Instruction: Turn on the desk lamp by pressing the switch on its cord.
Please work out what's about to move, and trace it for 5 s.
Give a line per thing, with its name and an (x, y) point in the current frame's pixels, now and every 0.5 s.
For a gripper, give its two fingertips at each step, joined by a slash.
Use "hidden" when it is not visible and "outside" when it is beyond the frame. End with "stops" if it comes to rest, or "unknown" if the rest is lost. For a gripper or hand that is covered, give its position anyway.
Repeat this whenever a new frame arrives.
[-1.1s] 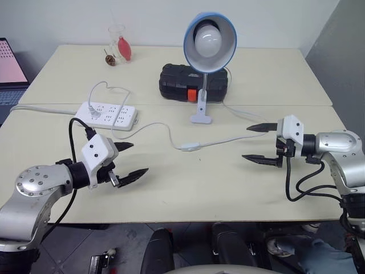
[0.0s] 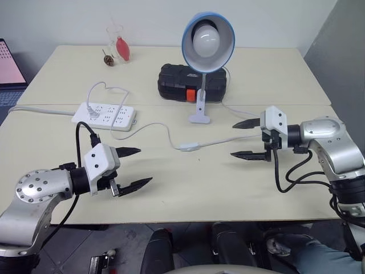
white inline cord switch: (190, 147) (190, 147) (190, 147) (188, 148) (186, 148) (184, 149) (184, 152) (184, 152) (186, 153) (184, 151) (182, 149)
left gripper: (141, 150)/(153, 178) (142, 150)/(153, 178) (144, 152)/(155, 180) (153, 150)/(163, 177) (162, 146)/(171, 172) (171, 142)/(180, 167) (178, 142)/(186, 165) (182, 147)/(186, 159) (183, 150)/(188, 159) (167, 152)/(175, 166) (152, 153)/(163, 174)
right gripper: (232, 127)/(230, 154) (205, 132)/(204, 156) (196, 135)/(196, 156) (193, 138)/(194, 155) (192, 141)/(192, 154) (191, 144)/(190, 152) (190, 147)/(190, 156) (190, 148)/(190, 156) (192, 148)/(193, 156) (190, 145)/(191, 155) (188, 141)/(189, 153)

